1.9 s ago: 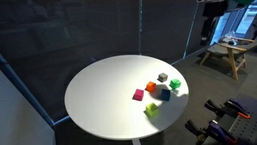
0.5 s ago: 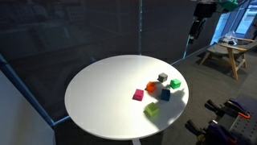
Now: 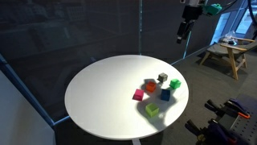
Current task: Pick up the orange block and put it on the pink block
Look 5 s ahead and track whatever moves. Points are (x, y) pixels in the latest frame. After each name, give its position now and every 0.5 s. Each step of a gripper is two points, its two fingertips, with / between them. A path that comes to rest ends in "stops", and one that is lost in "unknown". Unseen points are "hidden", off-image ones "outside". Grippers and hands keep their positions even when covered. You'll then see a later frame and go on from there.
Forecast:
gripper: (184, 40)/(179, 44) (175, 43)/(169, 47) (170, 47)/(164, 51) (167, 51)/(162, 55) (163, 54)/(157, 59) (162, 55)/(157, 60) (163, 57)/(158, 62) (162, 61)/(157, 67) (162, 67)/(157, 72) (161, 72)/(155, 78) (158, 75)/(152, 81)

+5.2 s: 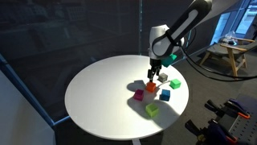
orange block: (151, 87) (151, 87) (151, 87) (151, 87) (151, 87) (151, 87) (151, 87) (151, 86) (151, 84) (151, 80) (151, 77)
gripper: (158, 75)/(151, 81) (157, 76)/(151, 82) (157, 78)/(150, 83) (156, 79)/(149, 85) (155, 81)/(149, 87) (155, 81)/(149, 87) (155, 82)/(149, 88) (153, 83)/(150, 87) (153, 81)/(150, 85) (154, 76)/(151, 80) (153, 74)/(150, 78)

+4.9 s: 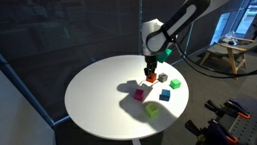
orange block: (151, 77) (151, 77) (148, 79) (146, 81) (147, 83) (146, 86) (145, 87) (143, 87) (141, 88) stops
gripper: (153, 74)/(150, 78) (152, 74)/(150, 78) (149, 75)/(148, 79) (147, 77)/(146, 82) (148, 79)/(146, 84) (148, 83)/(146, 88) (146, 83)/(144, 87) (145, 82)/(143, 87) (143, 83)/(141, 88) stops

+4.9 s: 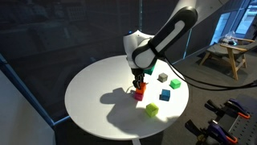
gripper: (143, 83)/(140, 88) (144, 80)/(139, 89) (144, 78)/(140, 87) (147, 74)/(142, 82) (155, 71)/(148, 78) (161, 69)/(153, 75) (166, 63)/(158, 68) (172, 58)/(164, 63) (178, 56)/(169, 62) stops

